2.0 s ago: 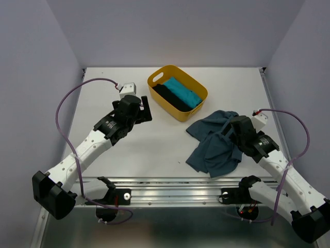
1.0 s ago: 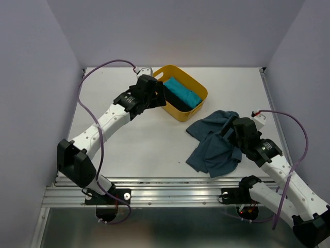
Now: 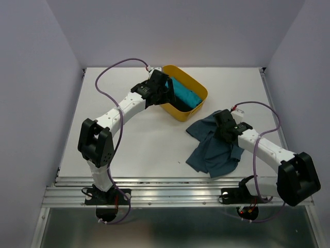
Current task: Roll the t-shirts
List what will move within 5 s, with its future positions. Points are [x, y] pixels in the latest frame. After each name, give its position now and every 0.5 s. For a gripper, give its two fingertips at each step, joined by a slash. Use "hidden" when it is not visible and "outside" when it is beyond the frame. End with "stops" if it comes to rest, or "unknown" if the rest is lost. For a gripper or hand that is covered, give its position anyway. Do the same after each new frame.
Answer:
dark blue t-shirt: [216, 144] [216, 144] [216, 144] [216, 139] [216, 136] stops
yellow basket: [177, 93] [177, 93] [177, 93] [177, 93] [177, 93] [180, 95] [176, 97] [150, 92] [131, 90] [125, 92] [124, 92]
rolled teal t-shirt: [183, 92] [183, 92] [183, 92] [183, 92] [183, 92] [185, 94] [180, 97] [154, 91] [137, 90] [131, 91] [130, 91]
rolled black t-shirt: [172, 98] [172, 98] [172, 98] [172, 98] [172, 98] [173, 100] [167, 102] [144, 98] [128, 97] [123, 100] [122, 100]
robot's left gripper: [156, 102]/[172, 99] [155, 102]/[171, 99] [155, 102]/[171, 99] [152, 101]/[168, 98] [155, 99]/[168, 93] [161, 98]/[162, 97] [159, 99]/[159, 99] [135, 99]/[135, 99] [115, 97]/[115, 97] [110, 104]/[114, 95] [117, 89]/[127, 78]
robot's right gripper: [218, 135]/[224, 138] [221, 121]/[221, 121] [217, 129]/[232, 136] [230, 112]/[230, 112] [238, 116]/[238, 116] [239, 117]/[239, 117] [238, 118]/[238, 118] [237, 118]/[237, 118] [237, 118]/[237, 118] [237, 118]/[237, 118] [227, 119]/[227, 119]

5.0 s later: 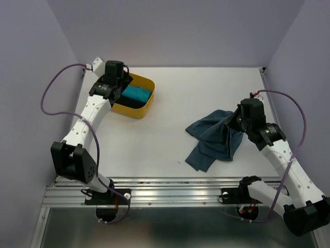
dark blue t-shirt: [214, 137] [207, 133] [203, 133] [200, 132] [200, 132] [200, 132] [200, 132] [197, 129] [206, 115] [234, 120] [217, 132]
robot's left gripper: [117, 89]/[127, 78] [114, 78]/[128, 68] [111, 77]/[126, 68] [136, 92]/[152, 89] [153, 123]/[167, 122] [156, 123]/[170, 121] [158, 124]/[171, 122] [152, 122]/[166, 119] [140, 118]/[154, 114] stops
robot's right gripper: [227, 119]/[227, 119] [176, 98]/[176, 98] [217, 87]/[217, 87] [228, 118]/[239, 124] [194, 127]/[207, 132] [199, 119]/[199, 119] [194, 112]/[206, 117] [194, 120]/[194, 120] [221, 80]/[221, 80] [248, 81]/[248, 81] [187, 110]/[196, 111]

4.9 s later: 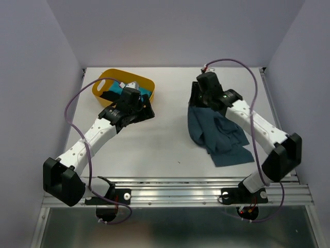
dark blue t-shirt: [218, 132] [210, 131] [210, 131] [210, 131] [210, 130] [209, 130] [209, 129] [209, 129] [209, 129] [214, 125] [207, 114]
robot's left gripper: [140, 117]/[154, 114] [145, 121]/[158, 119] [153, 124]/[167, 122] [153, 124]/[167, 122] [149, 125]/[163, 123] [149, 129]/[164, 127] [162, 134]/[176, 133] [169, 133]/[182, 131] [177, 130]/[184, 129] [180, 106]/[180, 106] [171, 60]/[171, 60]
robot's right gripper: [191, 100]/[199, 101] [206, 117]/[216, 120] [214, 144]/[223, 151] [215, 141]/[215, 141] [197, 93]/[197, 93] [187, 87]/[201, 93] [220, 135]/[232, 146] [225, 153]/[232, 167] [225, 153]/[229, 160] [237, 122]/[237, 122] [267, 65]/[267, 65]

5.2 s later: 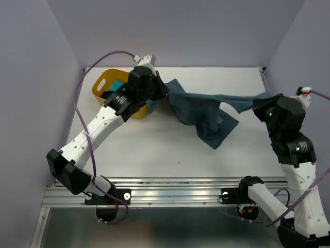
dark blue t-shirt: [203, 110] [197, 131] [197, 131] [197, 131] [197, 131] [197, 131] [195, 130] [191, 127] [190, 126] [189, 125] [193, 119]
yellow basket: [124, 92] [124, 92] [124, 92] [124, 92] [124, 92] [124, 92] [124, 92] [120, 86] stops
rolled teal t-shirt: [130, 91] [130, 91] [130, 91] [130, 91] [130, 91] [130, 91] [130, 91] [124, 84] [121, 81] stops
rolled black t-shirt: [122, 100] [122, 100] [122, 100] [122, 100] [122, 100] [122, 100] [122, 99] [121, 93] [120, 90] stops
robot's left gripper: [169, 89]/[169, 89] [153, 130]/[167, 127] [132, 144]/[144, 138] [137, 138]/[147, 133] [147, 130]/[147, 130] [145, 126]/[145, 126] [142, 118]/[142, 118] [142, 102]/[142, 102] [145, 104]/[145, 104] [144, 99]/[144, 99] [151, 104]/[151, 104]
robot's right gripper: [257, 99]/[257, 99] [237, 136]/[246, 148] [233, 134]/[241, 146] [232, 134]/[240, 147] [231, 137]/[240, 149] [228, 146]/[232, 151] [224, 151]/[224, 151] [223, 148]/[223, 148] [219, 141]/[219, 141] [214, 136]/[214, 136] [217, 119]/[218, 119]

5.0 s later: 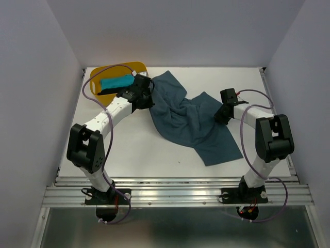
dark blue t-shirt: [193, 119] [193, 119] [190, 117] [189, 117] [188, 115] [188, 111] [189, 118] [189, 118] [188, 117] [189, 108] [210, 100]
robot's left gripper: [151, 105]/[151, 105] [145, 101]/[145, 101] [141, 100]/[141, 100] [141, 103]/[141, 103] [141, 103]/[141, 103] [140, 103]/[140, 103] [140, 102]/[140, 102] [141, 105]/[141, 105] [142, 105]/[142, 105] [144, 97]/[144, 97] [135, 46]/[135, 46]
robot's right gripper: [217, 121]/[217, 121] [223, 122]/[236, 133] [224, 144]/[236, 156] [222, 151]/[231, 163] [224, 145]/[224, 145] [234, 129]/[234, 129] [227, 143]/[238, 157] [221, 153]/[229, 165] [224, 152]/[224, 153] [234, 122]/[234, 122] [290, 60]/[290, 60]

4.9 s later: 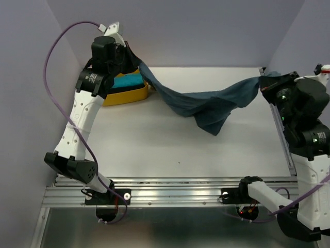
dark blue t-shirt: [206, 102] [222, 94] [199, 116] [188, 135] [194, 140] [210, 122] [204, 102] [168, 117] [191, 112] [206, 111] [202, 121]
robot's left gripper: [140, 60]/[140, 60] [117, 32]/[117, 32] [64, 36]/[64, 36] [126, 46]/[126, 46] [152, 81]/[152, 81] [149, 61]/[149, 61] [87, 27]/[87, 27] [62, 38]/[62, 38] [118, 38]/[118, 38] [102, 34]/[102, 34] [43, 51]/[43, 51]
robot's right gripper: [265, 75]/[265, 75] outside outside [310, 81]/[310, 81] [266, 104]/[266, 104] [286, 77]/[286, 77] outside [327, 77]/[327, 77] [307, 72]/[307, 72] [327, 75]/[327, 75] outside

